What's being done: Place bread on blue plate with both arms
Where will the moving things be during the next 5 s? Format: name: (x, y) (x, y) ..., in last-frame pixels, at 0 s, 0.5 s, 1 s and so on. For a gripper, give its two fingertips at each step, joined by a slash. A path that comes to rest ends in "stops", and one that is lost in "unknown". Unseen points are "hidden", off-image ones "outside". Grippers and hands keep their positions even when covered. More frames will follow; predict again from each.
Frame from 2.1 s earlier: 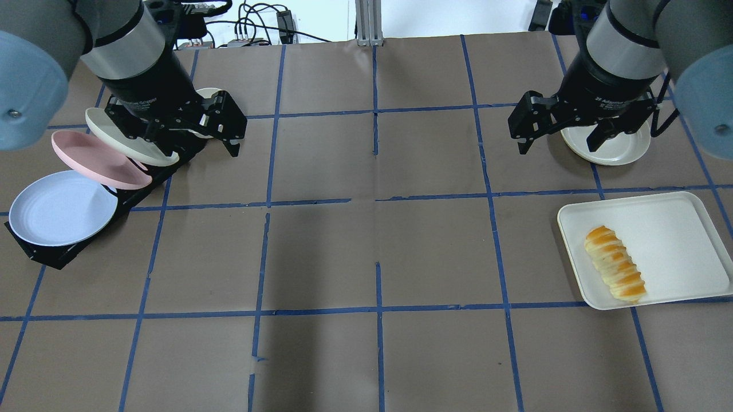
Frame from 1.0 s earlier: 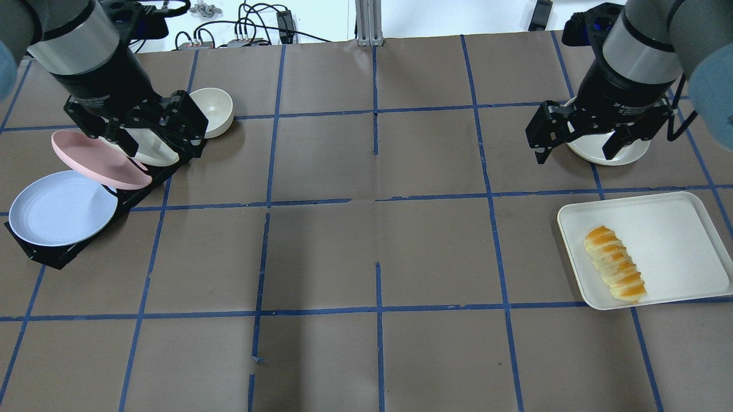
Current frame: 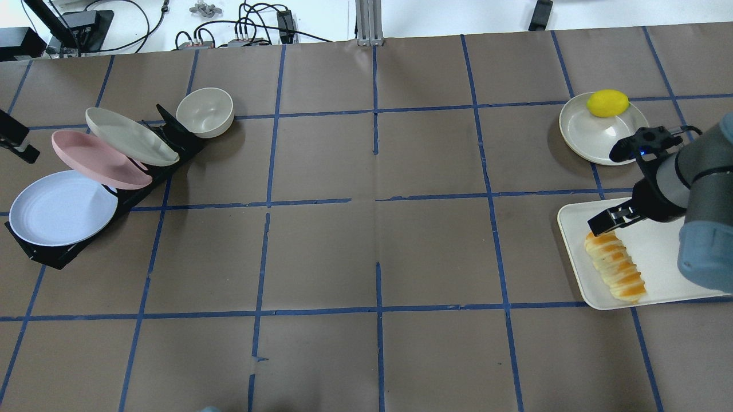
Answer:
blue plate: (63, 208) (63, 208) (63, 208) (63, 208) (64, 210) (65, 213) (51, 207) (29, 196) (49, 171) (143, 152) (268, 162)
long golden bread roll: (615, 263) (615, 263) (614, 264) (613, 264) (612, 266) (614, 267) (633, 253) (665, 224) (691, 183) (679, 156) (634, 145)
robot's left gripper: outside/(34, 158) outside/(0, 169) outside/(15, 188) (14, 194)/(36, 195) (28, 198)/(44, 198) (37, 199)/(39, 199) (21, 192)/(23, 192) outside outside (102, 117)/(104, 117) (235, 139)/(238, 139)
robot's right gripper: (595, 229)/(639, 215) (589, 241)/(628, 228) (592, 244)/(627, 231) (583, 260)/(615, 247) (583, 269)/(615, 256) (591, 270)/(613, 261) (612, 258)/(612, 258) (642, 230)/(642, 230) (675, 183)/(675, 183) (655, 163)/(655, 163) (609, 154)/(609, 154)

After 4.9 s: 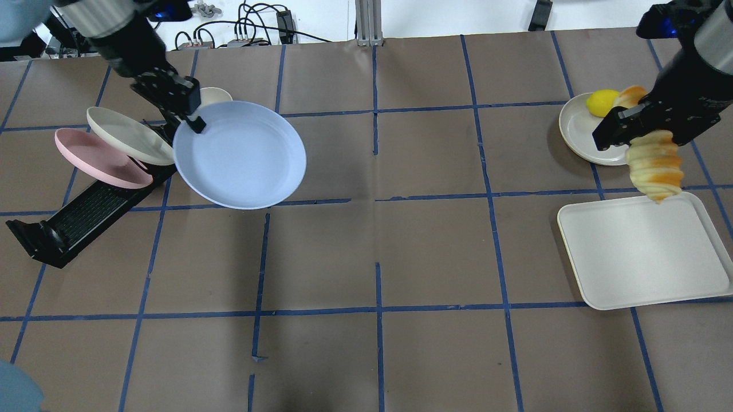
blue plate: (239, 154) (336, 178) (386, 194) (384, 203) stops
long golden bread roll: (648, 144) (599, 146) (551, 150) (505, 153) (452, 174) (417, 192) (406, 199) (392, 205) stops
robot's left gripper: (200, 129)/(203, 130) (304, 160)/(306, 161) (352, 178)/(354, 178) (334, 180)/(347, 181) (258, 156)/(301, 161) (200, 145)/(252, 154) (187, 143)/(241, 147) (174, 142)/(230, 144) stops
robot's right gripper: (623, 155)/(623, 155) (575, 156)/(575, 156) (536, 163)/(536, 163) (489, 162)/(489, 162) (450, 178)/(450, 178) (410, 194)/(410, 194) (406, 198)/(406, 198) (392, 204)/(392, 204) (383, 204)/(399, 204) (371, 201)/(410, 200) (370, 183)/(411, 183)

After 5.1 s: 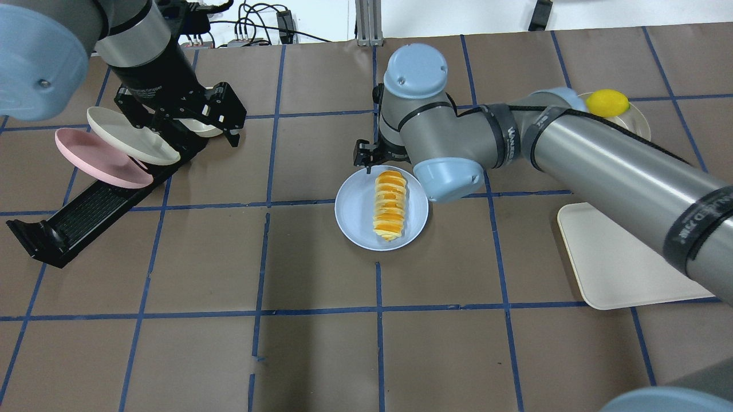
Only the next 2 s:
robot's right gripper: (371, 171)/(413, 171) (417, 118)/(464, 117) (501, 97)/(555, 100) (526, 126)/(590, 130) (520, 141)/(588, 143)

